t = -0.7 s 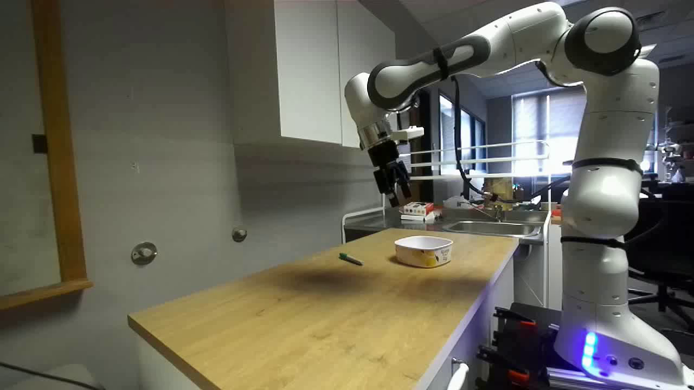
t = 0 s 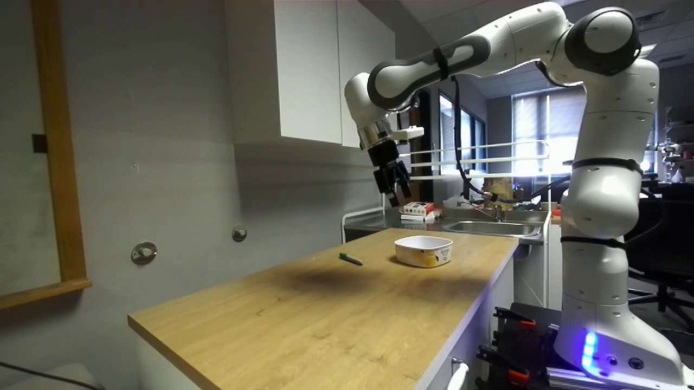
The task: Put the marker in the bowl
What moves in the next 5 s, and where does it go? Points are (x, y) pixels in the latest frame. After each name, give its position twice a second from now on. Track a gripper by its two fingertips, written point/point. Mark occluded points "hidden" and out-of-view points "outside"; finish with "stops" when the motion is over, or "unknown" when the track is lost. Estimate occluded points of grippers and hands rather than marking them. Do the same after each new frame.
gripper: (405, 195)/(392, 202) (398, 194)/(385, 201) (373, 197)/(358, 204) (365, 209)/(349, 216) (366, 224)/(350, 229) (361, 236)/(345, 237) (366, 242)/(350, 244) (362, 246)/(344, 248) (358, 252)/(341, 255) (363, 255)/(351, 257) (365, 253)/(361, 253)

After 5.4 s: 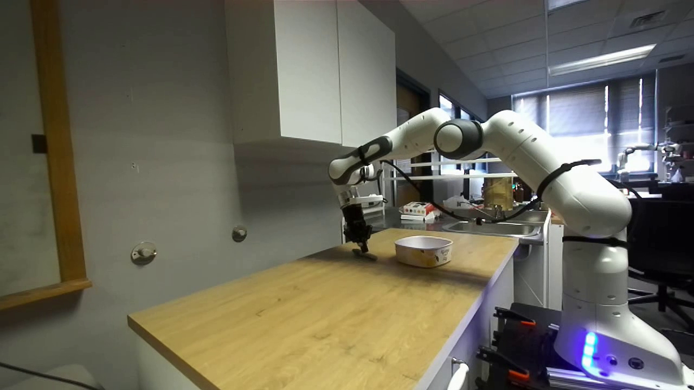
green marker: (364, 255) (360, 256) (360, 256) (360, 256) (360, 256) (361, 254) (359, 246) (362, 239) (386, 234) (410, 230) hidden
gripper: (365, 251)/(365, 252) (368, 251)/(359, 253) (372, 245)/(355, 249) (376, 250)/(359, 255) (377, 257)/(365, 261) (374, 258)/(370, 259) (374, 257)/(370, 258) (369, 237)/(365, 238) (393, 221)/(389, 222) (424, 230)/(420, 231) (437, 237)/(433, 238)

